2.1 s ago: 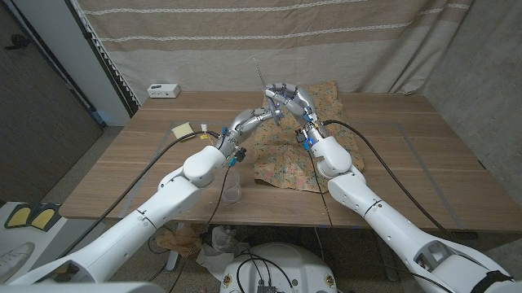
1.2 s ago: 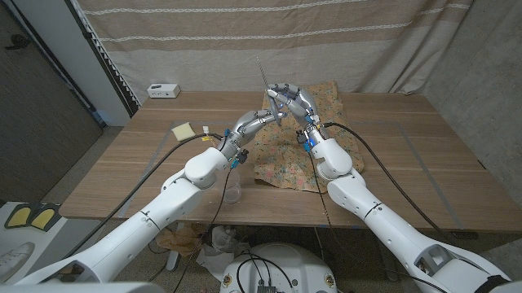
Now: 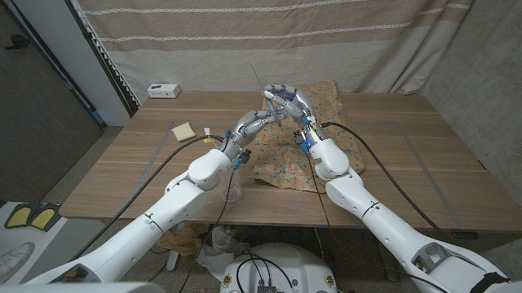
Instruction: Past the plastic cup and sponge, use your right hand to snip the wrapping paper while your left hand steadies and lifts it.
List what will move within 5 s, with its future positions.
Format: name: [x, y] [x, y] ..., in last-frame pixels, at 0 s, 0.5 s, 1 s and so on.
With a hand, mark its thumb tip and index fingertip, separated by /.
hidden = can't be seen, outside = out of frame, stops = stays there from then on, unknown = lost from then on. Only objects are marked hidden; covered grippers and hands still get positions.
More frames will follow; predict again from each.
grey and yellow scissors: [268, 98] [268, 96] [267, 96] [266, 95] [266, 94] [266, 93] [264, 90] [260, 86] [256, 82] [249, 80] [244, 81]
left robot hand: [277, 112]/[285, 114] [272, 112]/[281, 112] [270, 112]/[281, 115] [268, 111]/[279, 115] [268, 110]/[278, 114] [268, 108]/[277, 112] [267, 106]/[276, 110] [266, 102]/[275, 106] [267, 97]/[276, 103] [266, 93]/[275, 96] [263, 91]/[273, 88]
right robot hand: [264, 94]/[267, 87] [266, 93]/[268, 87] [266, 93]/[268, 87] [266, 92]/[267, 86] [266, 91]/[267, 86] [269, 90]/[268, 84] [272, 89]/[273, 83] [276, 90]/[278, 83] [279, 91]/[281, 83] stops

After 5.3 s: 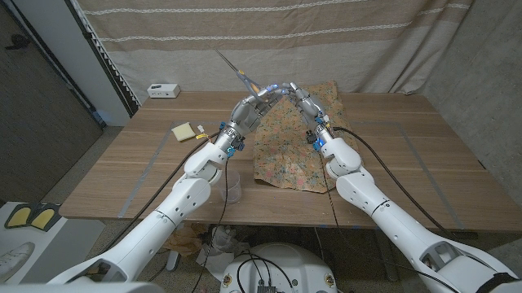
left robot hand: [263, 91]/[274, 86] [263, 90]/[275, 85] [262, 90]/[275, 85] [259, 87]/[273, 83] [257, 85]/[272, 83] [258, 87]/[270, 89] [259, 91]/[266, 96] [259, 93]/[262, 101] stops

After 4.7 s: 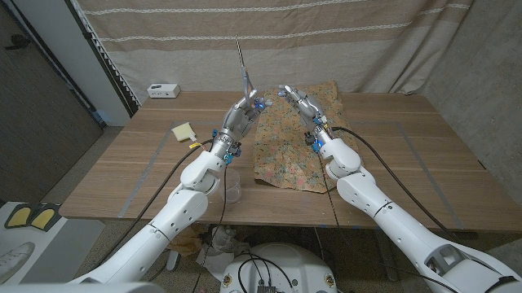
grey and yellow scissors: [245, 74] [239, 80] [232, 85] [235, 85] [235, 85] [232, 86] [231, 86] [228, 86] [226, 88] [222, 89] [219, 90]
left robot hand: [255, 91]/[259, 104] [252, 91]/[260, 103] [250, 91]/[260, 101] [248, 90]/[260, 103] [245, 90]/[259, 106] [241, 89]/[257, 107] [237, 86]/[255, 106] [232, 85]/[254, 106] [230, 85]/[252, 106] [226, 85]/[249, 108] [223, 87]/[246, 109]
right robot hand: [278, 94]/[280, 86] [277, 94]/[279, 86] [277, 94]/[277, 86] [276, 94]/[277, 86] [277, 93]/[278, 85] [279, 92]/[280, 84] [283, 90]/[284, 82] [287, 88]/[289, 81] [293, 89]/[294, 82] [296, 93]/[296, 86] [296, 98]/[296, 91]

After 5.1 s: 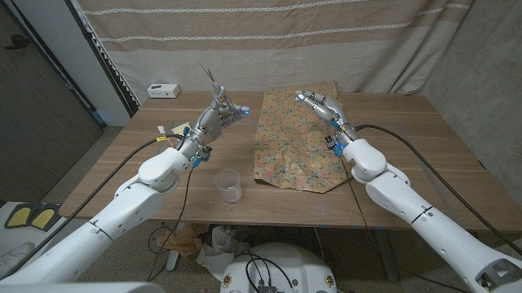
right robot hand: [296, 98]/[296, 92] [294, 103]/[294, 97] [291, 109]/[291, 100] [285, 116]/[286, 103] [279, 122]/[282, 106] [275, 126]/[280, 109] [272, 131]/[278, 112] [270, 134]/[277, 116] [270, 137]/[276, 118] [269, 139]/[276, 121] [271, 142]/[277, 124]

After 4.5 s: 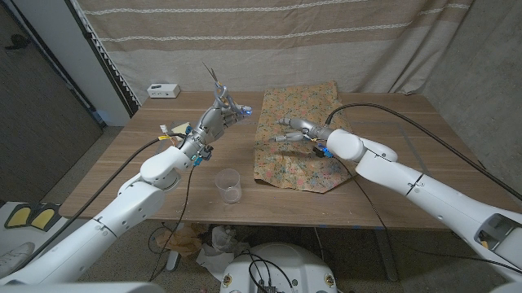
right robot hand: [269, 139]/[276, 121] [271, 142]/[277, 124] [273, 146]/[278, 127] [274, 149]/[279, 129] [276, 152]/[279, 132] [278, 154]/[278, 133] [280, 153]/[278, 134] [281, 150]/[278, 134] [281, 143]/[280, 129] [282, 136]/[281, 125] [282, 131]/[283, 120]

